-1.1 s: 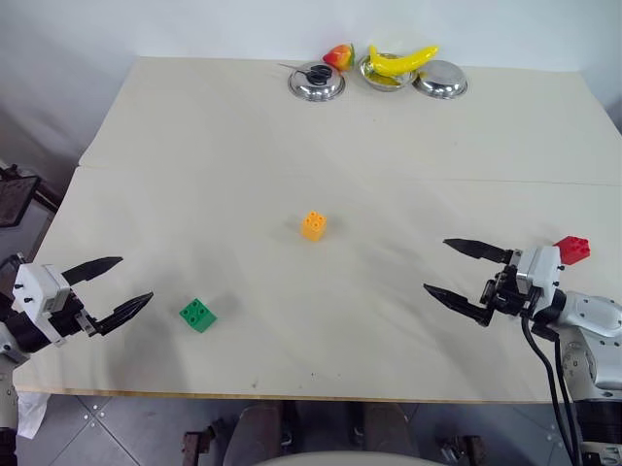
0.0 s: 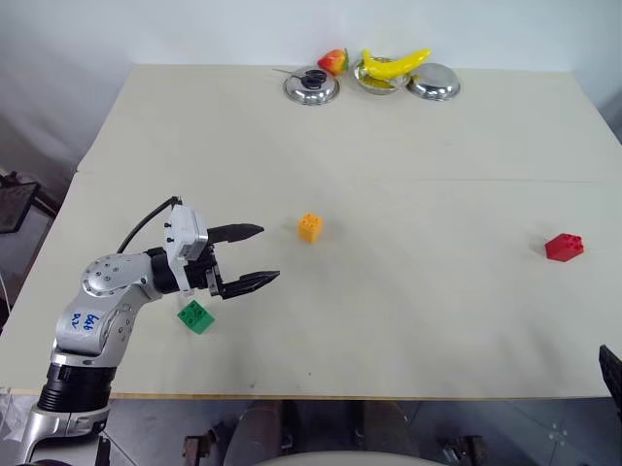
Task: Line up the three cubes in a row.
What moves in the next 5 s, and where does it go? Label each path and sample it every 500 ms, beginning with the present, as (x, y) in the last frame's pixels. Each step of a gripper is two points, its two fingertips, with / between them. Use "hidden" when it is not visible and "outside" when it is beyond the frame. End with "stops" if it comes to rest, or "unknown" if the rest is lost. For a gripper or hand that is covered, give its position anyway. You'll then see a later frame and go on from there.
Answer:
red cube block: (564, 248) (559, 242) (564, 246) (532, 238) (483, 252) (434, 266) (424, 270) (426, 271) (429, 272) (432, 273) (438, 276)
green cube block: (195, 317) (192, 319) (197, 318) (194, 319) (193, 320) (192, 321) (191, 321) (194, 319) (197, 318) (221, 297) (292, 257)
left gripper: (264, 229)/(281, 273) (279, 227)/(294, 273) (267, 232)/(285, 278) (258, 234)/(278, 279) (250, 234)/(270, 279) (243, 235)/(262, 279) (184, 251)/(209, 288) (106, 301)/(136, 328) (156, 314)/(180, 351) (218, 287)/(238, 318) (293, 247)/(305, 272)
right gripper: (620, 325)/(602, 345) (611, 250)/(570, 268) (561, 234)/(536, 243) (522, 229)/(505, 237) (468, 242)/(462, 261) (414, 256)/(418, 285) (404, 255)/(413, 304) (412, 275)/(420, 335) (444, 283)/(446, 340) (485, 295)/(480, 349) (516, 301)/(501, 353)

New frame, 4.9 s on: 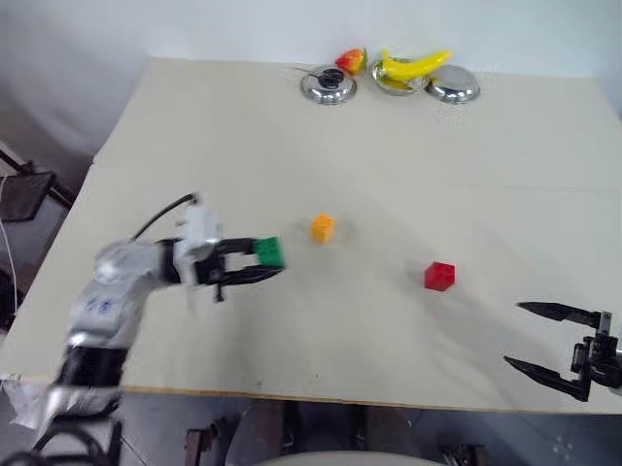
green cube block: (269, 253) (383, 272) (372, 269) (365, 269) (363, 269) (367, 269) stops
orange cube block: (323, 228) (318, 227) (322, 226) hidden (313, 227) (319, 227) (318, 227) (317, 232) (300, 249) (300, 253) (307, 257)
left gripper: (270, 243)/(284, 268) (386, 264)/(390, 287) (375, 261)/(378, 284) (374, 248)/(368, 291) (237, 206)/(252, 249) (178, 268)/(203, 298) (279, 222)/(305, 250) (318, 221)/(342, 244) (311, 242)/(319, 262) (315, 249)/(315, 267) (323, 253)/(321, 274)
right gripper: (516, 304)/(503, 356) (514, 289)/(491, 342) (533, 299)/(502, 347) (529, 297)/(500, 345) (480, 254)/(456, 303) (469, 251)/(444, 299) (498, 258)/(467, 305) (499, 262)/(465, 307) (499, 264)/(465, 310) (505, 274)/(473, 322) (507, 280)/(475, 326)

